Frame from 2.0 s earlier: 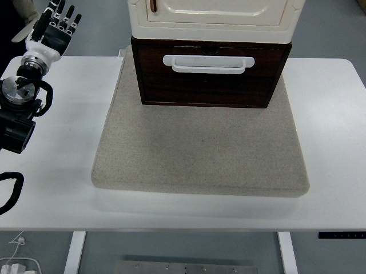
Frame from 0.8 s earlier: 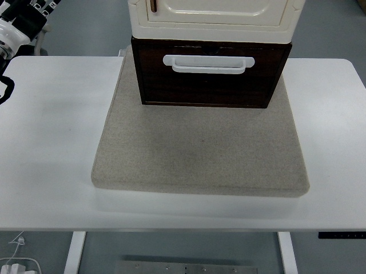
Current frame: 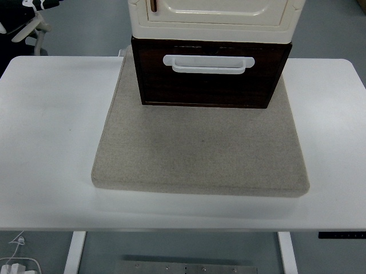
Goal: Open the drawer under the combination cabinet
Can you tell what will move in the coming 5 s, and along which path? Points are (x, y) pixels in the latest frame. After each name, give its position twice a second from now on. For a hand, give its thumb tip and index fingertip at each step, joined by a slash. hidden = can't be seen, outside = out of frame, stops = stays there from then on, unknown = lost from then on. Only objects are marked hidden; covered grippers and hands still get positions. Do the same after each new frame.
left robot hand: (58, 4)/(54, 0) (24, 15)/(32, 0) (46, 53)/(64, 9) (77, 77)/(107, 21) (117, 81)/(153, 28) (151, 85)/(189, 38) (172, 81)/(208, 38) (189, 98)/(226, 59) (193, 100)/(230, 64) (189, 94)/(225, 57) (194, 95)/(228, 57)

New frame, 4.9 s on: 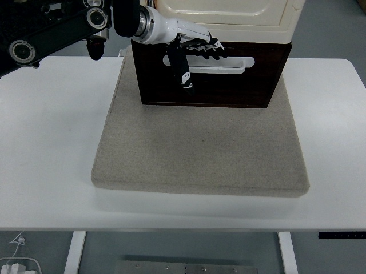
left robot hand: (193, 95)/(227, 56) (199, 97)/(231, 58) (197, 100)/(228, 64) (197, 99)/(227, 63) (201, 101)/(229, 67) (203, 103)/(231, 70) (202, 103)/(230, 71) (201, 104)/(230, 72) (201, 106)/(231, 74) (199, 110)/(231, 78) (199, 113)/(232, 81)

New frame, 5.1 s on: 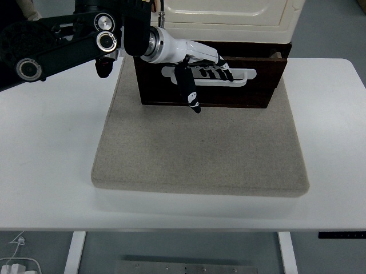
dark wooden drawer with white handle: (210, 68) (210, 70) (211, 72) (211, 73) (212, 76) stops
left robot hand: (199, 113)/(233, 81) (198, 115)/(233, 83) (197, 118)/(232, 87) (198, 121)/(235, 90) (200, 125)/(237, 93) (201, 129)/(241, 97) (202, 131)/(243, 99) (205, 128)/(247, 95) (205, 123)/(246, 88) (216, 100)/(262, 56) outside

